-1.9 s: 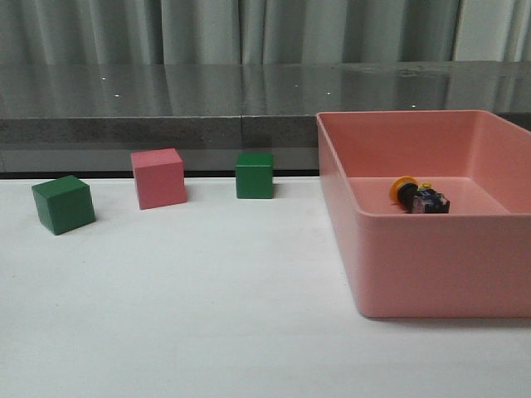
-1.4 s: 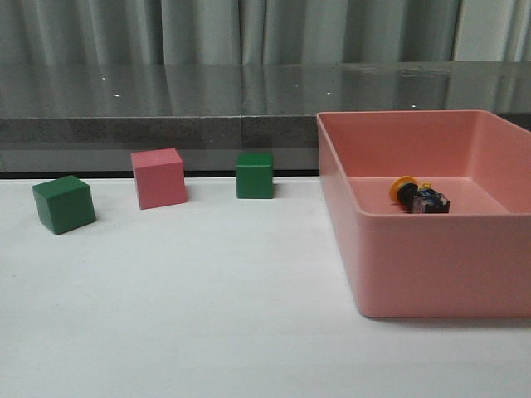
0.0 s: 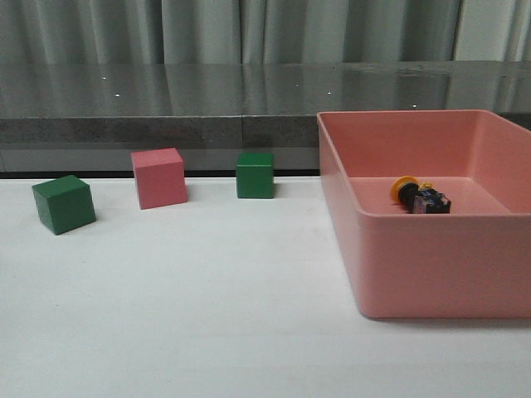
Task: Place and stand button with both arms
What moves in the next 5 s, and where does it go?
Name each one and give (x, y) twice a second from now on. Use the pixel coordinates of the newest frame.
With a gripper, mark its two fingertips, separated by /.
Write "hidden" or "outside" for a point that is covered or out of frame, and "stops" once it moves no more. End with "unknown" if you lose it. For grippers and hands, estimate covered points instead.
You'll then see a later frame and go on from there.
yellow-capped push button: (420, 197) (420, 197) (420, 197) (420, 197) (420, 197) (372, 151) (313, 95) (235, 100) (201, 188) (180, 241) (180, 241)
robot's right gripper: outside (522, 17)/outside (439, 123)/(481, 127) (433, 190)/(473, 191) (418, 200)/(457, 200) (422, 212)/(445, 212) (397, 83)/(419, 80) (234, 114)/(241, 100) (187, 233)/(190, 214) (190, 254)/(193, 234) (184, 257)/(192, 220)

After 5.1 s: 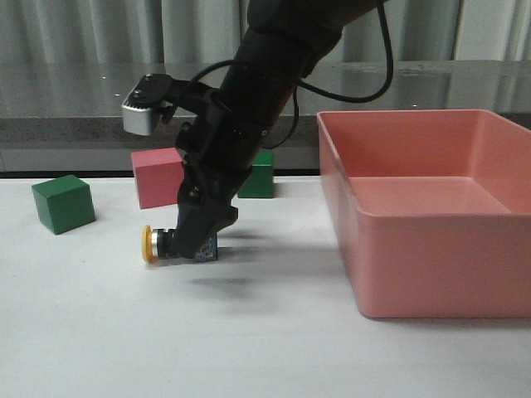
robot's left gripper: outside outside outside outside outside outside outside outside (40, 88)/(79, 88) (130, 132)/(148, 146) (161, 181)/(166, 212)
robot's right gripper: (180, 249)/(189, 213) (185, 89)/(197, 79) outside outside outside outside stops

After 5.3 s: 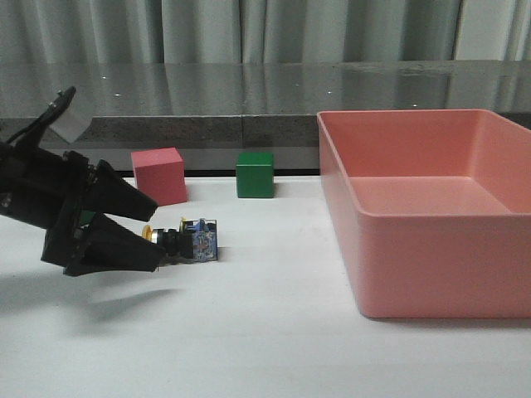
yellow-capped push button: (180, 241) (180, 241) (180, 226) (150, 153) (118, 152) (121, 199) (134, 241) (148, 240) (141, 250) stops
robot's left gripper: (169, 215)/(172, 248) (176, 236)/(180, 269) (179, 241)/(180, 255) (134, 154)/(132, 166) (89, 124)/(82, 140) (115, 195)/(102, 214) (121, 224)/(107, 244) (144, 214)/(132, 236) (150, 200)/(127, 244) (150, 153)/(130, 197) (52, 49)/(54, 54)

